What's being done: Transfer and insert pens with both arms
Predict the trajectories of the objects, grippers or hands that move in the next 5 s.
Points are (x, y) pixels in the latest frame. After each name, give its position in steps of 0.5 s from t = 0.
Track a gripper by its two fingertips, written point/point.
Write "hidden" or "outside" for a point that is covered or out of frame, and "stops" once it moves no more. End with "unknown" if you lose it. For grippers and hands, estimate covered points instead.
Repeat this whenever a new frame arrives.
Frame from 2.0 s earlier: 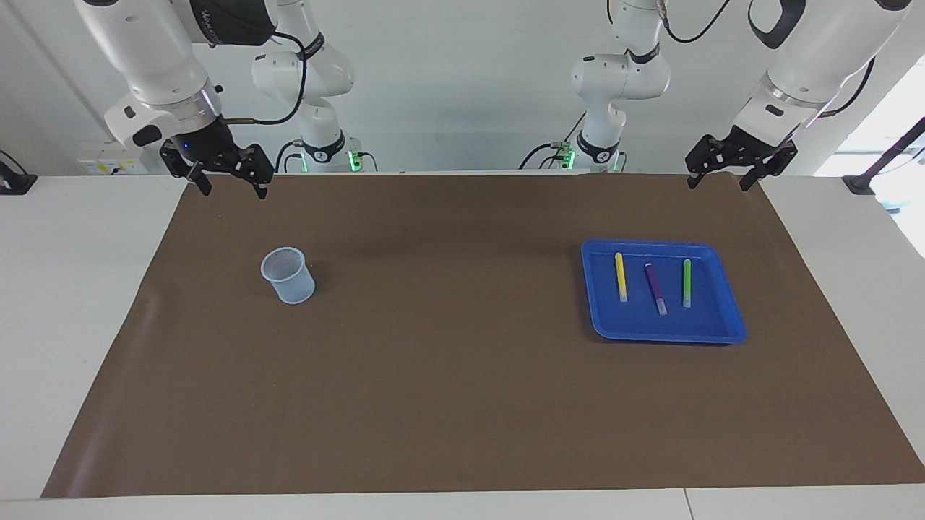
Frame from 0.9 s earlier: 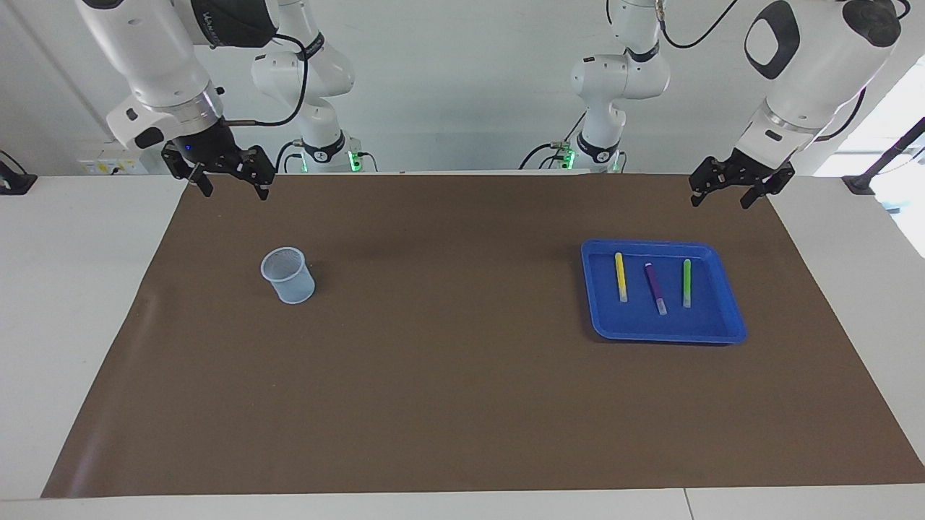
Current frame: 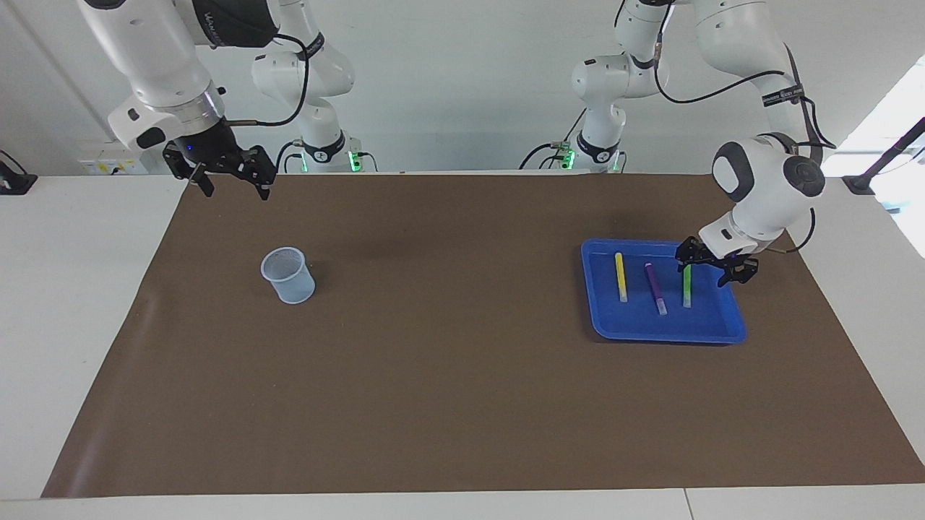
green pen: (687, 283) (687, 283) (687, 283) (687, 283) (687, 283) (687, 282) (667, 255) (592, 225) (556, 214) (488, 205) (475, 204)
robot's left gripper: (680, 269)/(718, 283) (682, 273)/(713, 284) (679, 273)/(708, 284) (678, 277)/(705, 287) (681, 281)/(694, 285) (683, 281)/(690, 283) (662, 252)/(668, 252) (582, 226)/(585, 222) (523, 217)/(524, 210) (487, 210)/(486, 204) (471, 209)/(470, 202)
robot's right gripper: (213, 193)/(264, 196) (213, 193)/(264, 196) (213, 193)/(264, 196) (213, 193)/(264, 196) (213, 193)/(264, 196) (213, 193)/(265, 196) (213, 193)/(265, 196) (245, 193)/(293, 190) (306, 184)/(349, 169) (373, 187)/(411, 171) (412, 194)/(450, 177)

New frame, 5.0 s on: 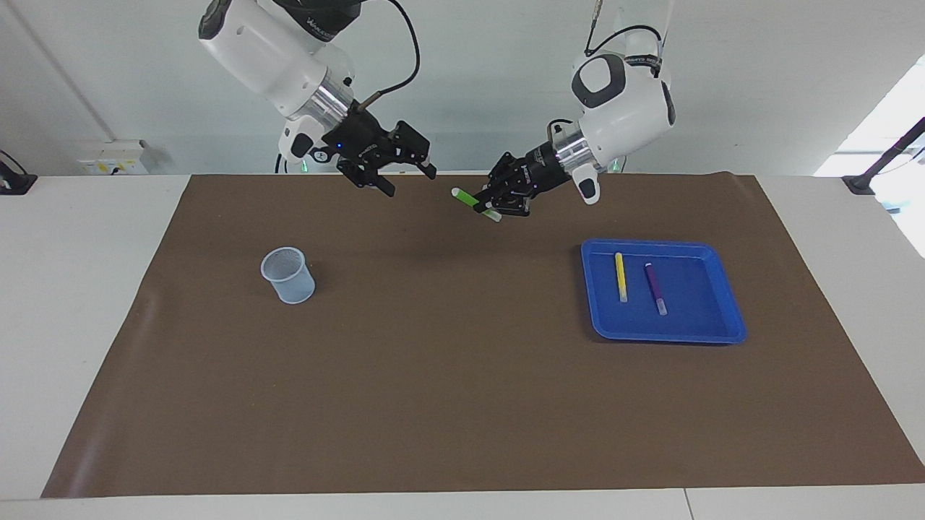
green pen: (476, 204) (469, 204) (459, 197) (459, 196) (460, 195) (457, 198) (440, 208) (367, 241) (295, 251) (273, 247) (275, 255)
robot's left gripper: (471, 209)/(470, 203) (468, 209)/(466, 203) (457, 202)/(456, 195) (459, 201)/(458, 195) (459, 201)/(458, 195) (459, 202)/(458, 196) (460, 200)/(458, 190) (486, 218)/(479, 186) (551, 239)/(557, 215) (625, 252)/(650, 240) (646, 272)/(682, 273)
robot's right gripper: (409, 193)/(447, 177) (423, 205)/(461, 191) (435, 201)/(474, 186) (430, 191)/(468, 176) (433, 192)/(465, 180) (445, 193)/(453, 190) (434, 201)/(442, 198) (356, 233)/(364, 231) (281, 242)/(290, 242) (263, 238)/(272, 239) (266, 248)/(274, 249)

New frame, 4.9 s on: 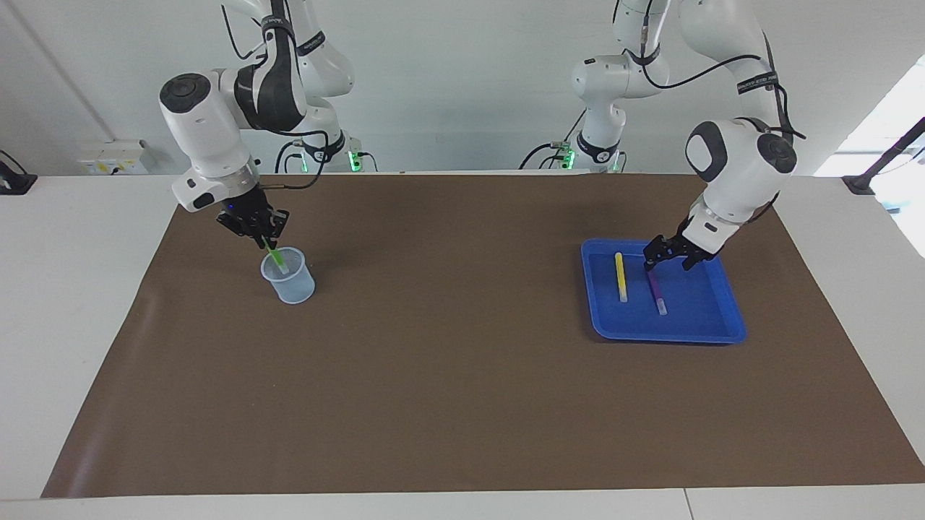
purple pen: (655, 289) (655, 289) (655, 289) (655, 289) (655, 289) (653, 289) (656, 288) (662, 281) (606, 243) (555, 211) (488, 204)
robot's left gripper: (647, 267)/(682, 266) (643, 282)/(678, 286) (642, 288)/(672, 292) (641, 288)/(666, 291) (646, 289)/(662, 291) (650, 290)/(657, 291) (652, 288)/(659, 289) (662, 266)/(669, 266) (612, 234)/(617, 231) (538, 218)/(539, 212) (485, 211)/(484, 205)
robot's right gripper: (265, 246)/(274, 246) (267, 254)/(276, 255) (269, 259)/(277, 260) (265, 259)/(282, 260) (244, 253)/(286, 256) (223, 227)/(269, 230) (204, 209)/(256, 212) (209, 205)/(261, 208) (210, 203)/(262, 205) stops

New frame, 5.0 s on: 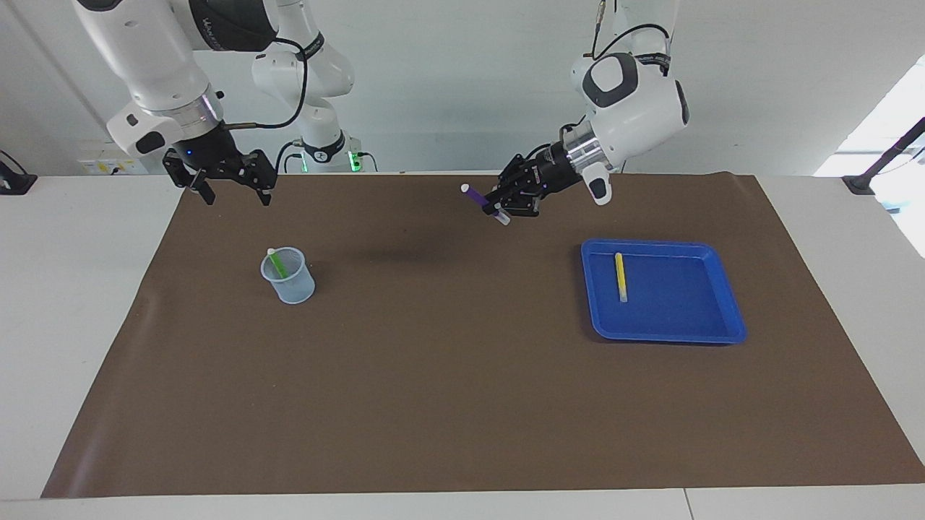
purple pen: (486, 204) (466, 200) (457, 196) (455, 194) (456, 192) (458, 192) (458, 192) (448, 196) (434, 201) (410, 211) (369, 223)
robot's left gripper: (483, 211)/(482, 204) (460, 207)/(459, 200) (455, 201)/(453, 194) (456, 200)/(454, 193) (456, 198)/(454, 191) (457, 198)/(455, 191) (458, 199)/(456, 192) (457, 198)/(455, 191) (460, 200)/(456, 187) (480, 207)/(466, 172) (538, 230)/(537, 204)
robot's right gripper: (215, 201)/(266, 202) (263, 198)/(312, 191) (327, 188)/(372, 172) (386, 189)/(431, 175) (419, 194)/(464, 181) (418, 187)/(462, 176) (420, 184)/(460, 173) (442, 182)/(451, 179) (441, 182)/(450, 180) (398, 201)/(407, 199) (330, 216)/(340, 215)

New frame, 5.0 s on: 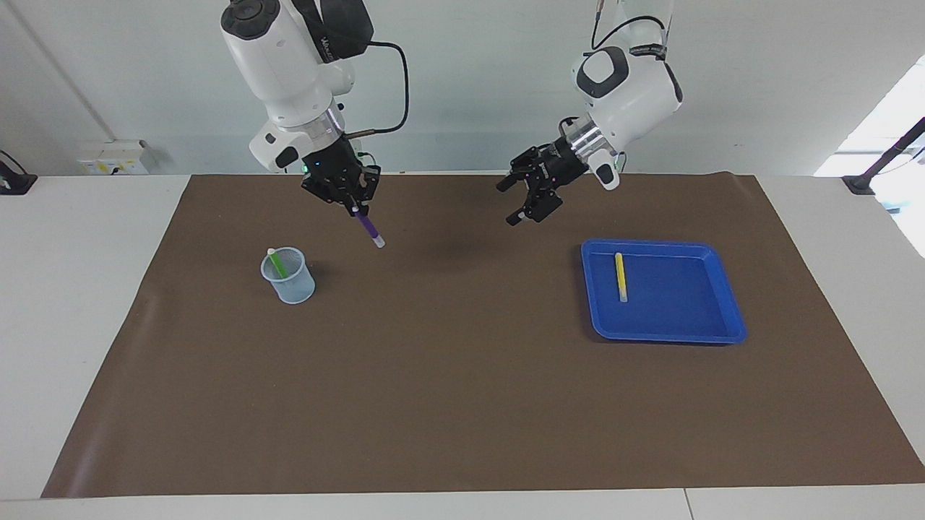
purple pen: (367, 224) (298, 232) (284, 243) (279, 256) (277, 267) (281, 273) (282, 273) (285, 276) stops
yellow pen: (622, 277) (622, 277) (622, 277) (622, 277) (622, 277) (622, 277) (622, 277) (626, 274) (621, 250) (571, 228) (523, 215)
robot's left gripper: (542, 231)/(541, 205) (608, 240)/(627, 228) (619, 260)/(654, 260) (609, 279)/(643, 283) (609, 281)/(637, 285) (606, 280)/(630, 285) (618, 283)/(625, 285) (624, 282)/(630, 283) (622, 260)/(628, 258) (571, 236)/(573, 230) (523, 225)/(522, 219)
robot's right gripper: (329, 216)/(338, 215) (290, 225)/(300, 224) (273, 236)/(282, 236) (271, 248)/(280, 247) (271, 265)/(279, 265) (275, 270)/(283, 269) (276, 271)/(284, 271) (267, 271)/(291, 270) (248, 260)/(292, 257) (213, 222)/(264, 221) (196, 196)/(250, 196)

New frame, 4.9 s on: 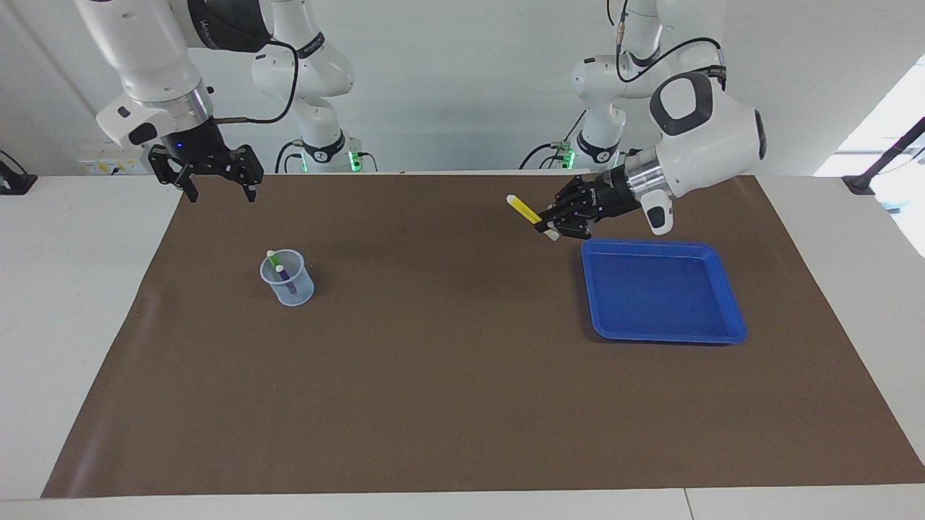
yellow pen: (532, 217) (493, 208) (463, 201) (461, 195) (461, 192) (460, 191) (460, 190) (460, 189) (458, 188) (458, 188) (394, 206)
robot's left gripper: (535, 228)/(535, 222) (484, 220)/(483, 214) (468, 211)/(466, 204) (465, 204)/(463, 198) (466, 203)/(464, 196) (463, 201)/(462, 194) (464, 199)/(462, 192) (464, 199)/(462, 193) (464, 199)/(462, 192) (464, 199)/(461, 189) (477, 207)/(465, 173)
robot's right gripper: (197, 198)/(250, 198) (237, 198)/(287, 191) (329, 184)/(373, 167) (386, 183)/(428, 164) (405, 188)/(446, 169) (422, 188)/(464, 169) (423, 190)/(464, 172) (424, 187)/(462, 170) (444, 183)/(453, 179) (441, 183)/(449, 180) (384, 201)/(392, 199)

